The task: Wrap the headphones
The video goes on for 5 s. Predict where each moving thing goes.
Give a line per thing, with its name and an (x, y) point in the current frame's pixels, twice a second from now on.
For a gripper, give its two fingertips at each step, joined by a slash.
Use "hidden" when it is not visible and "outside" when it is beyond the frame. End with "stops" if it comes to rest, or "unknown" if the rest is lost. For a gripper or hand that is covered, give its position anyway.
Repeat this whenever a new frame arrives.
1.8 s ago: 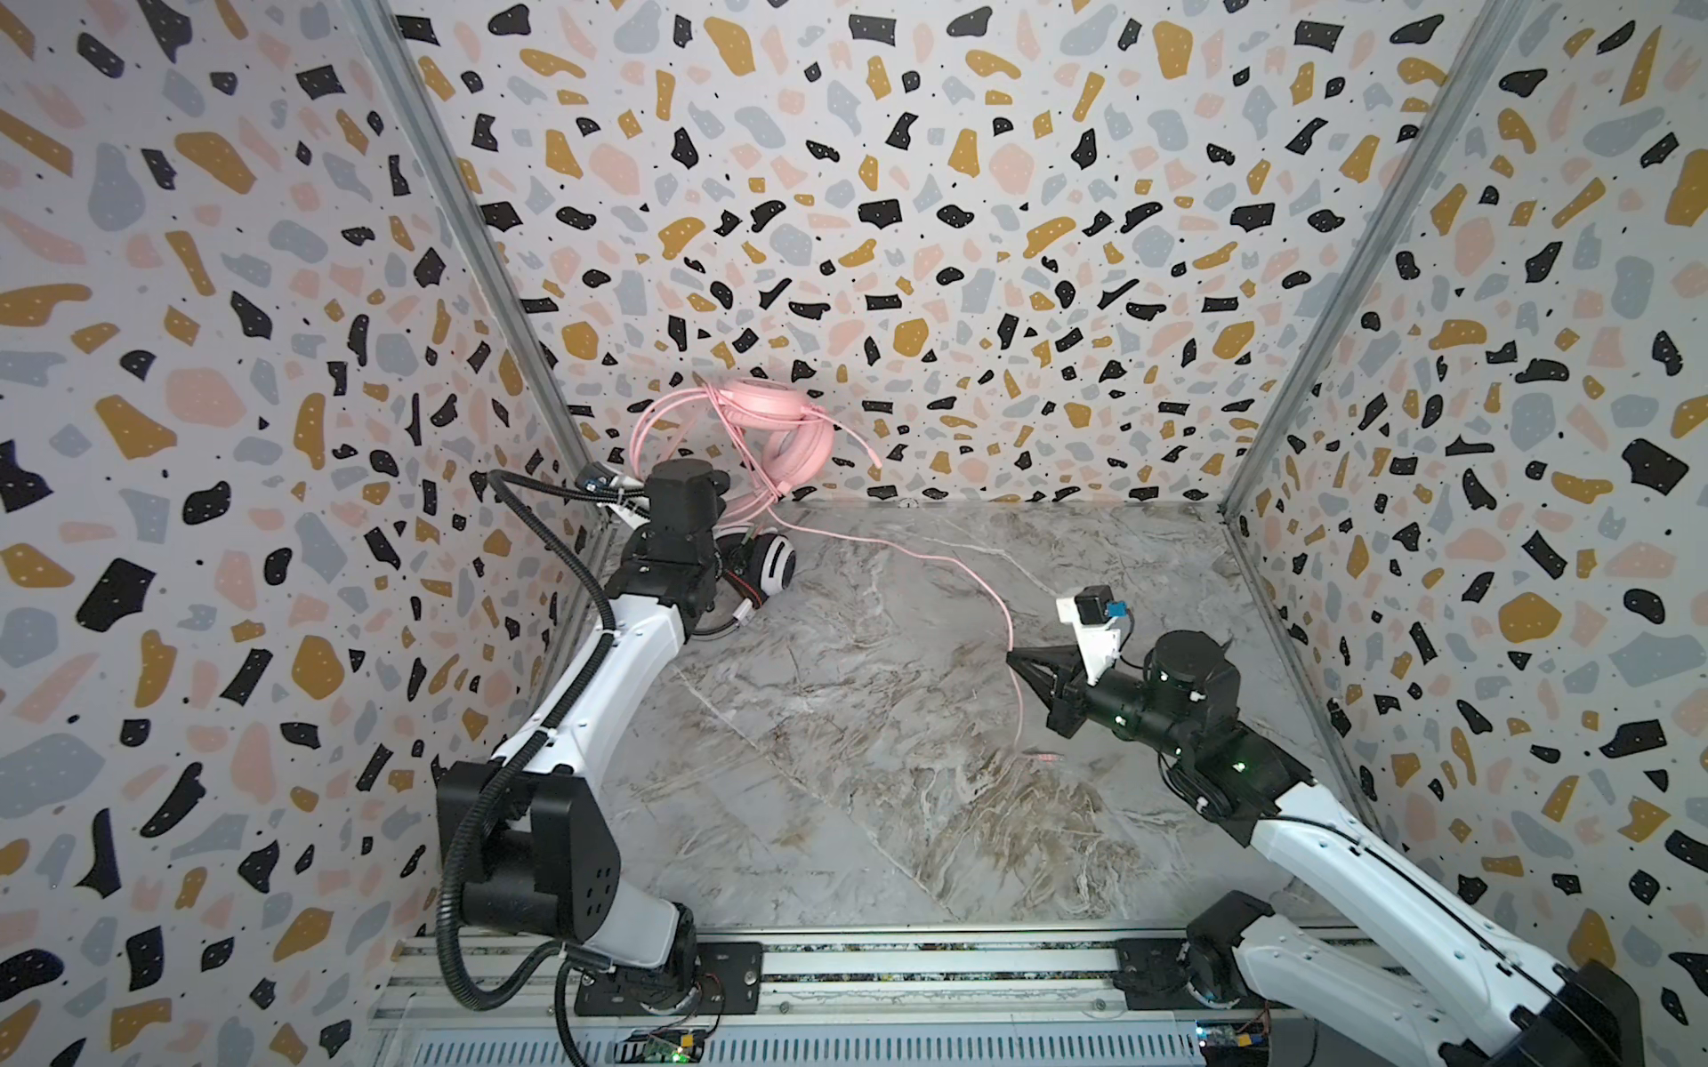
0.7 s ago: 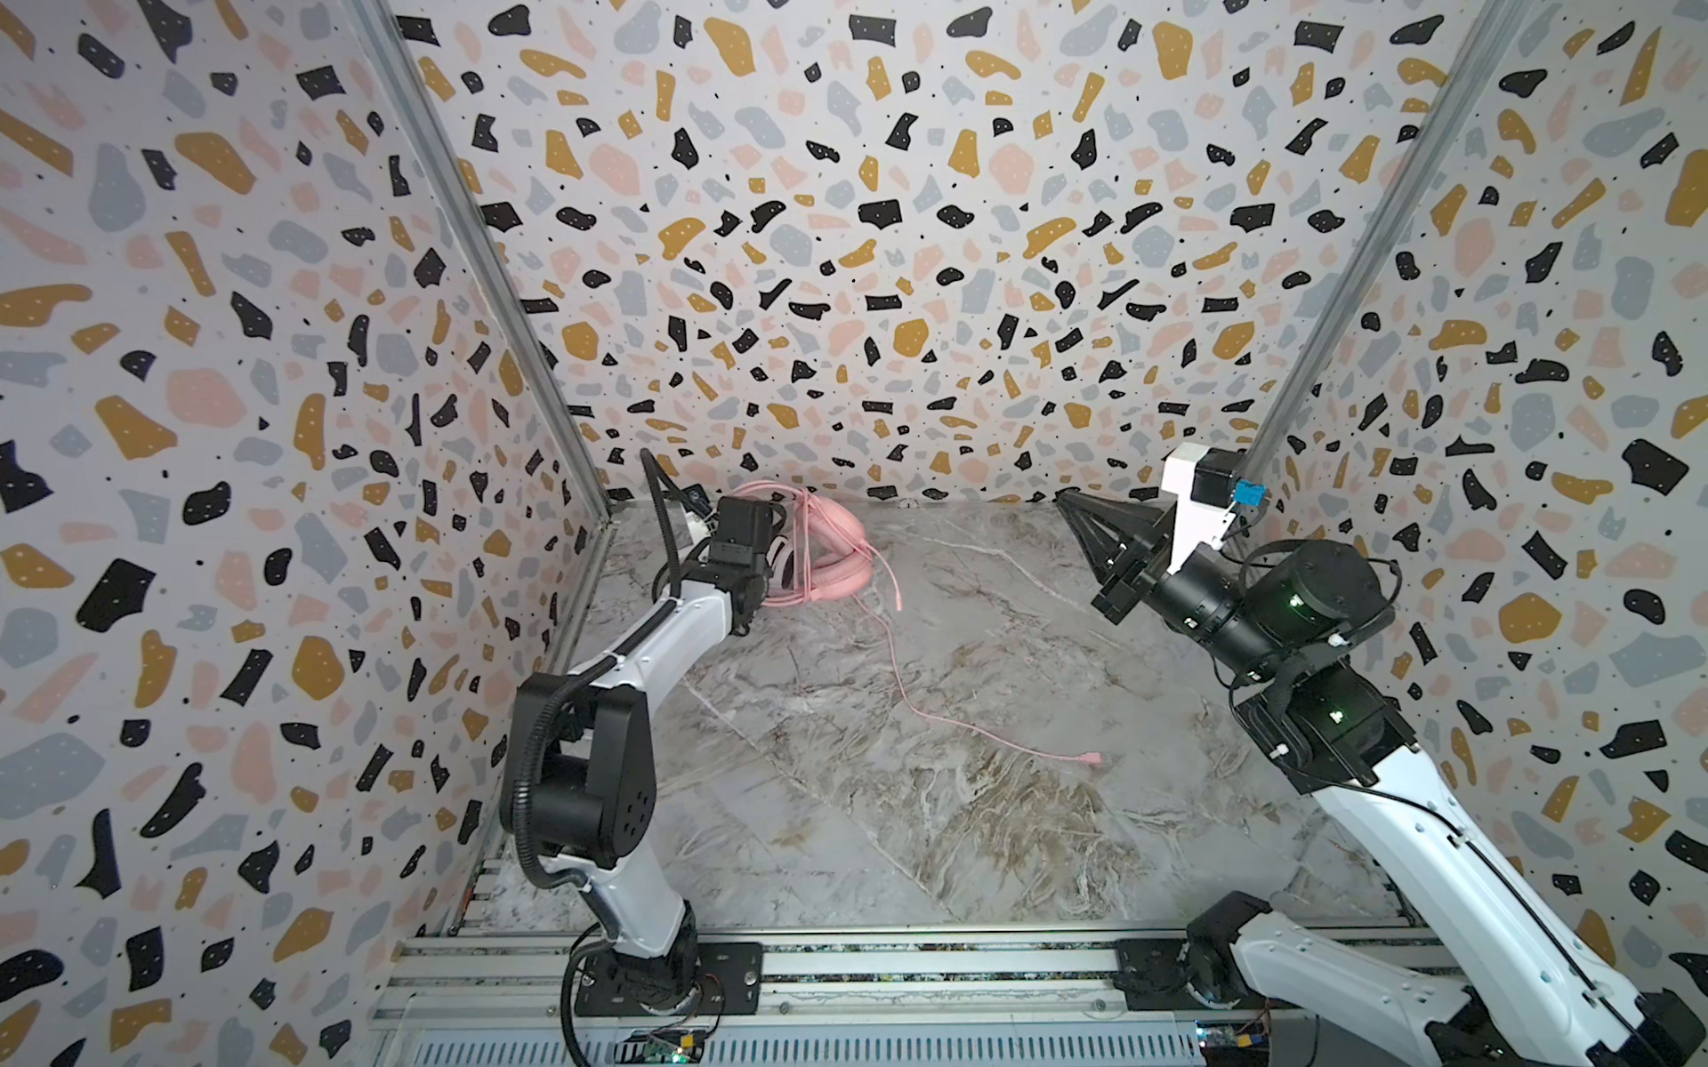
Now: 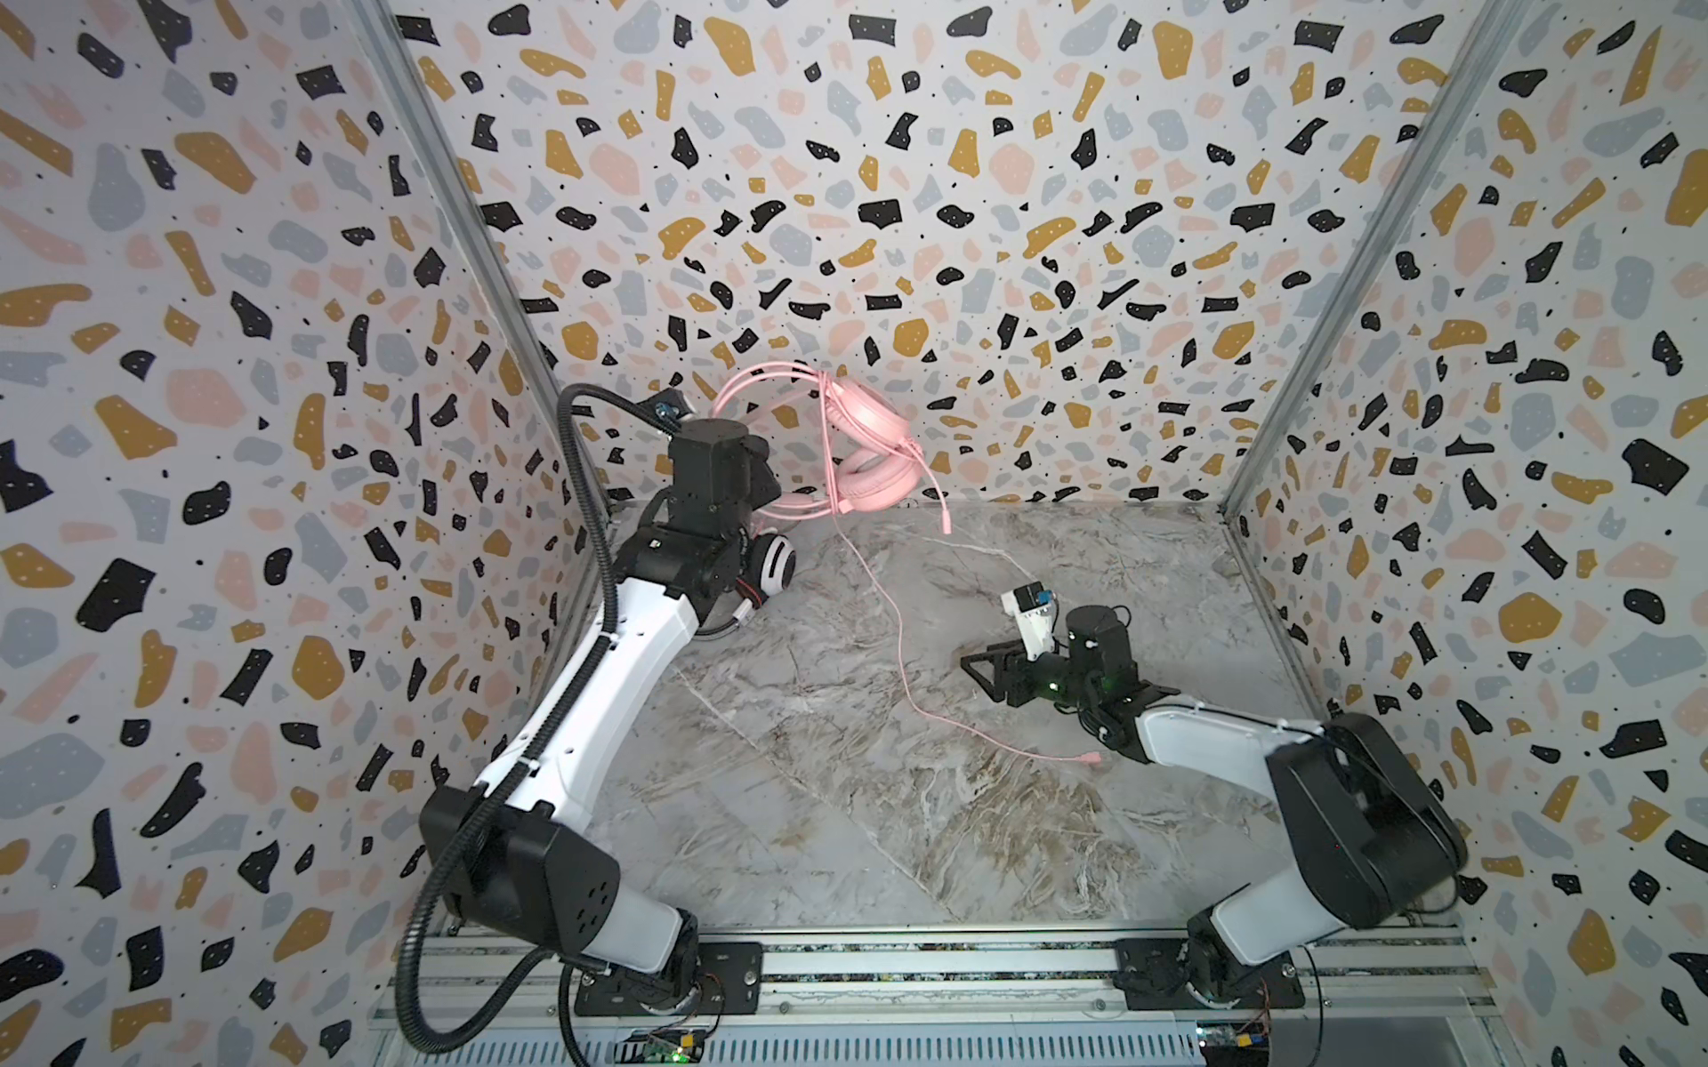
pink headphones with cable: (833, 443) (854, 445) (854, 440) (807, 427) (806, 445) (816, 480) (907, 551) (926, 598) (925, 662) (932, 690) (920, 684)
robot's left gripper: (730, 459)/(734, 456) (749, 461)/(752, 459) (750, 457)/(754, 455) (709, 452)/(712, 450) (709, 471)/(712, 469) (719, 502)/(722, 500) (826, 550)/(830, 550) (831, 583)/(835, 584) (850, 612)/(854, 613) (878, 638)/(881, 639) (865, 636)/(868, 638)
robot's right gripper: (962, 659)/(986, 649) (902, 637)/(927, 624) (877, 642)/(884, 639) (901, 693)/(901, 693) (876, 766)/(877, 765) (888, 719)/(889, 718) (894, 667)/(894, 667) (921, 635)/(921, 635) (996, 579)/(996, 578) (988, 599)/(988, 599) (980, 608)/(981, 608)

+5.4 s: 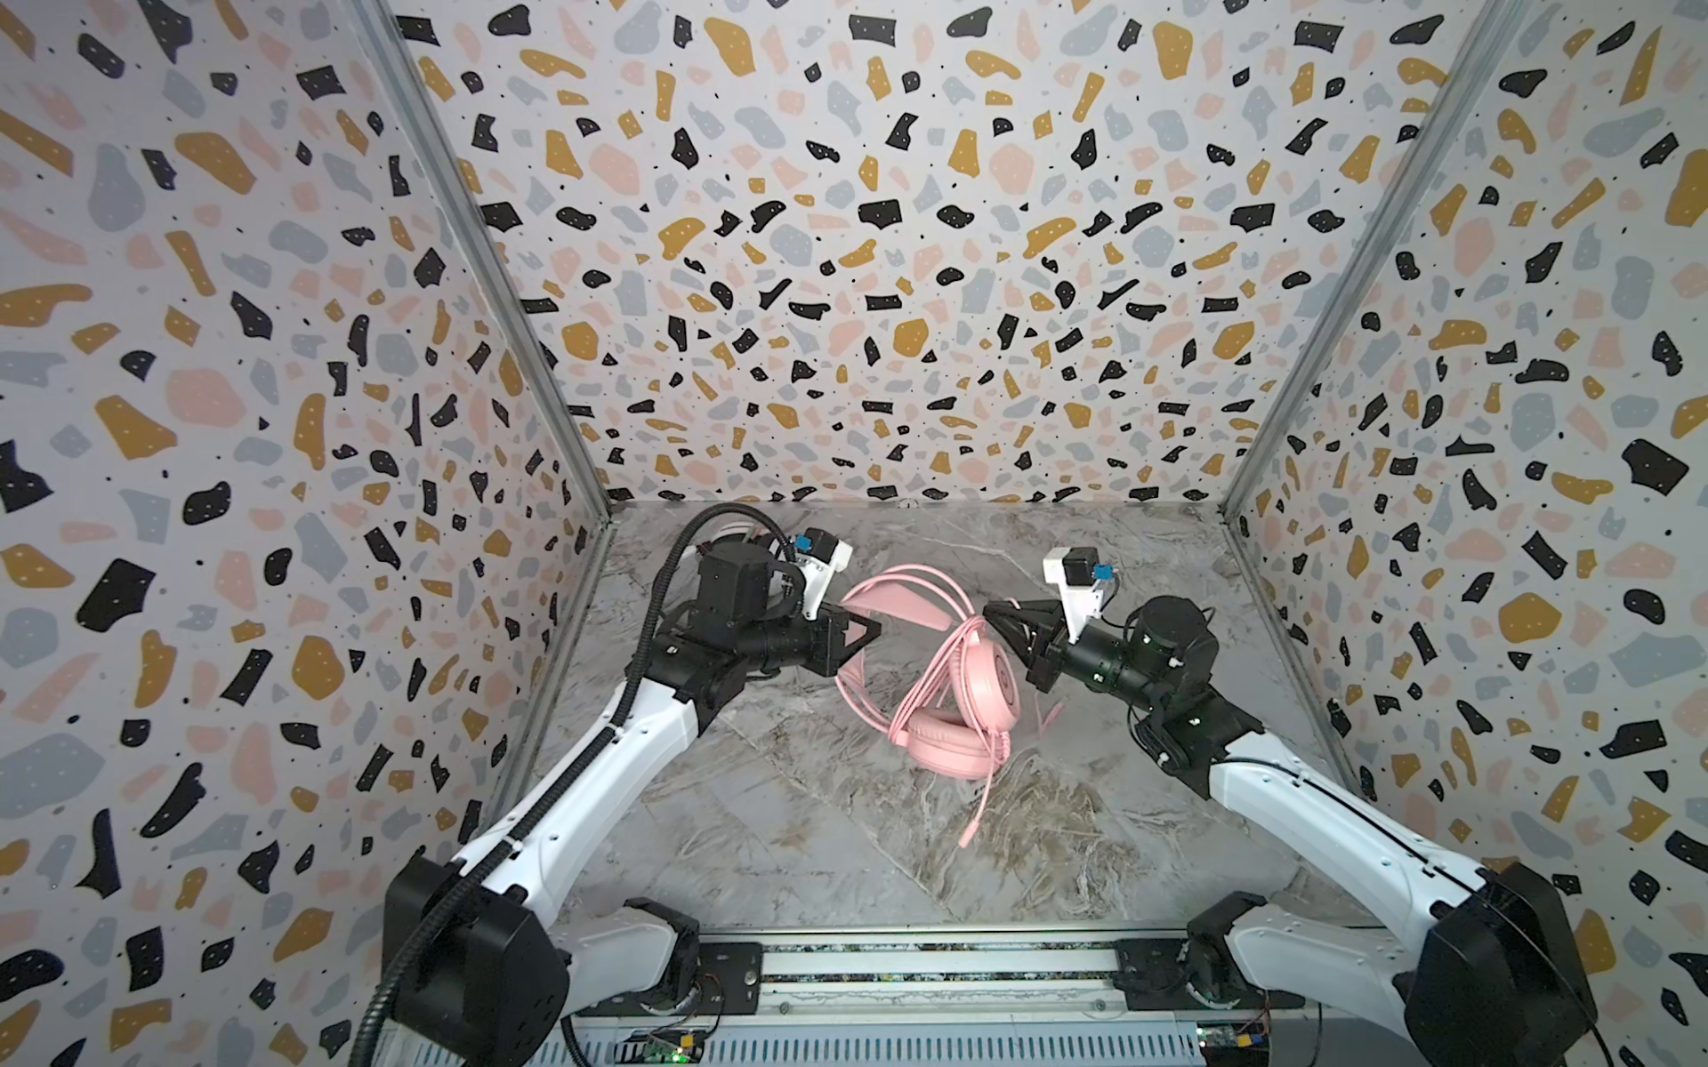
pink headphones with cable: (934, 678) (932, 667) (936, 627) (891, 581) (827, 542) (824, 582) (835, 622) (875, 659) (895, 681) (914, 702) (930, 716)
robot's left gripper: (879, 628)/(882, 629) (892, 606)/(894, 606) (894, 582)/(896, 583) (856, 550)/(857, 549) (750, 581)/(752, 578) (704, 610)/(706, 607) (752, 637)/(755, 636) (808, 647)/(812, 647) (824, 660)/(828, 661) (852, 666)/(855, 667) (867, 656)/(870, 657)
robot's right gripper: (984, 611)/(987, 608) (983, 639)/(985, 636) (963, 640)/(965, 638) (920, 677)/(921, 677) (901, 733)/(902, 732) (876, 760)/(877, 758) (909, 673)/(910, 672) (923, 643)/(924, 641) (950, 609)/(954, 605) (940, 636)/(946, 630) (947, 636)/(955, 628)

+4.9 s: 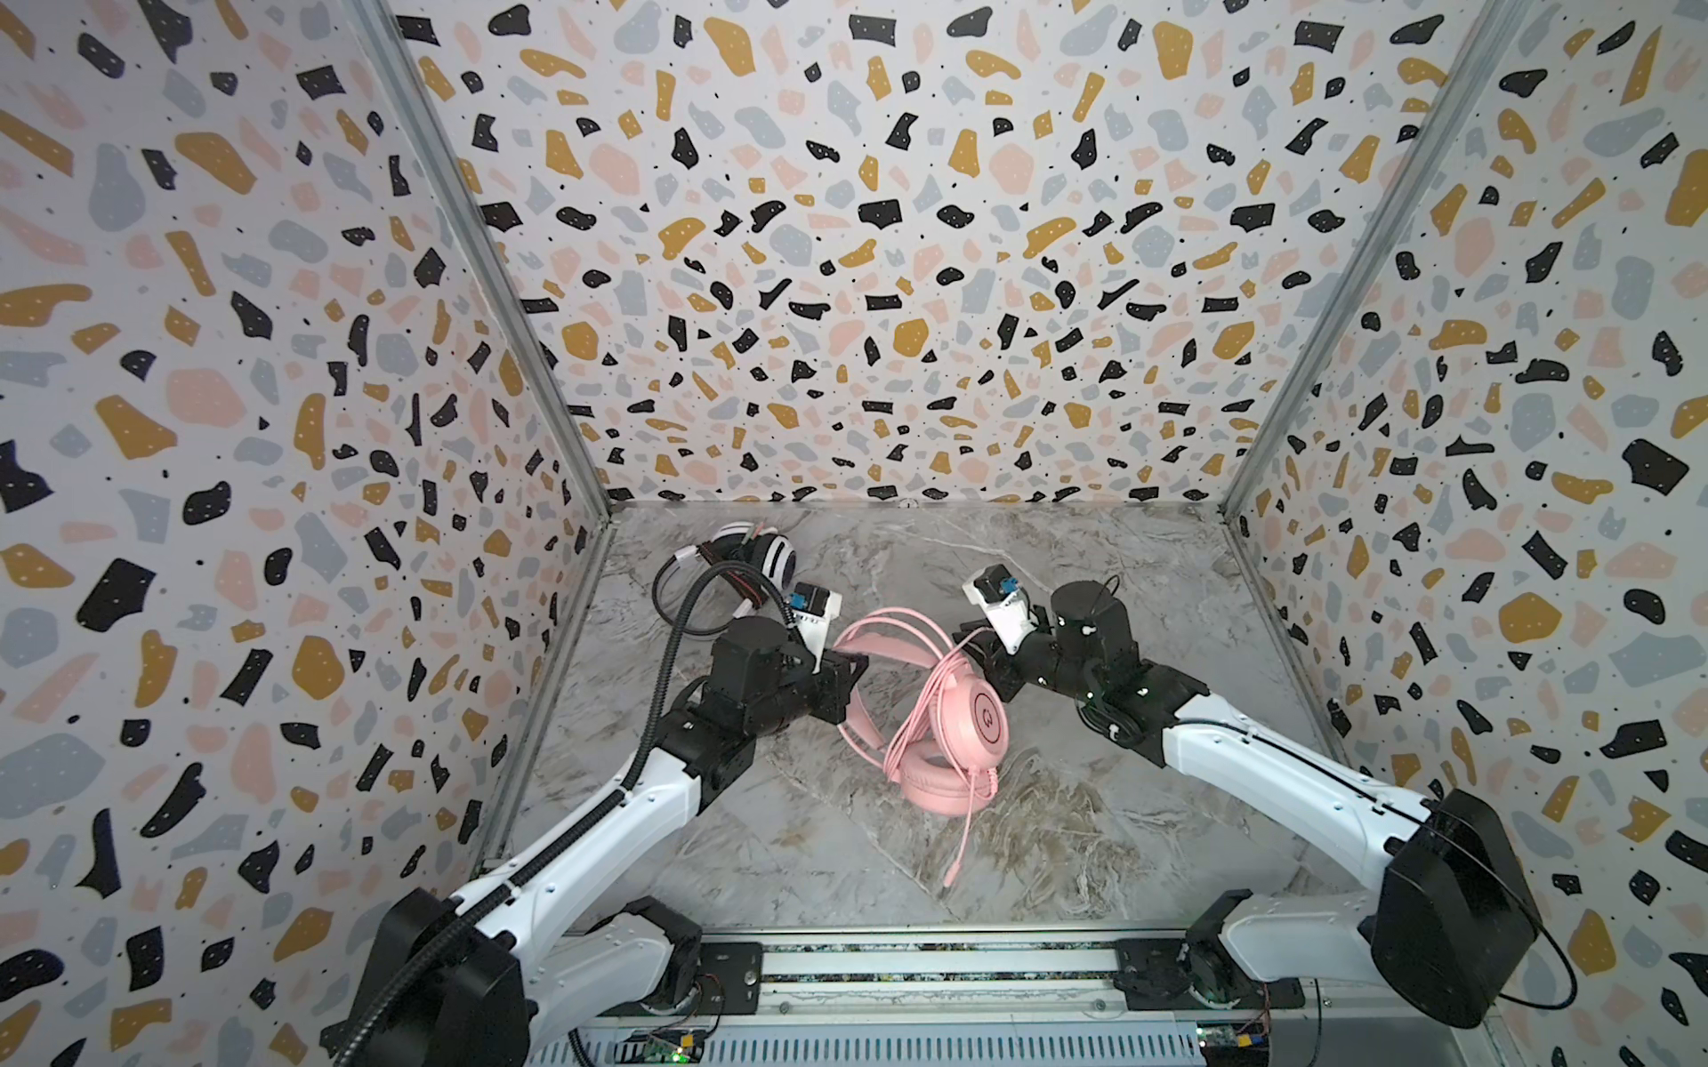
pink headphones with cable: (929, 718) (922, 702) (907, 682) (913, 662) (931, 642) stops
robot's left gripper: (865, 660)/(868, 661) (861, 654)/(864, 654) (831, 650)/(834, 650) (830, 671)/(833, 670) (858, 640)/(861, 639) (873, 638)/(883, 636) (859, 636)/(893, 627) (822, 642)/(860, 635) (688, 660)/(757, 633) (622, 714)/(695, 684) (621, 705)/(691, 681)
robot's right gripper: (950, 638)/(956, 631) (949, 649)/(969, 629) (972, 671)/(999, 654) (1023, 701)/(1051, 697) (1021, 689)/(1048, 685) (1021, 689)/(1049, 684) (1021, 688)/(1049, 684) (1026, 685)/(1055, 681) (1110, 637)/(1162, 647) (1174, 661)/(1234, 682) (1131, 649)/(1200, 655)

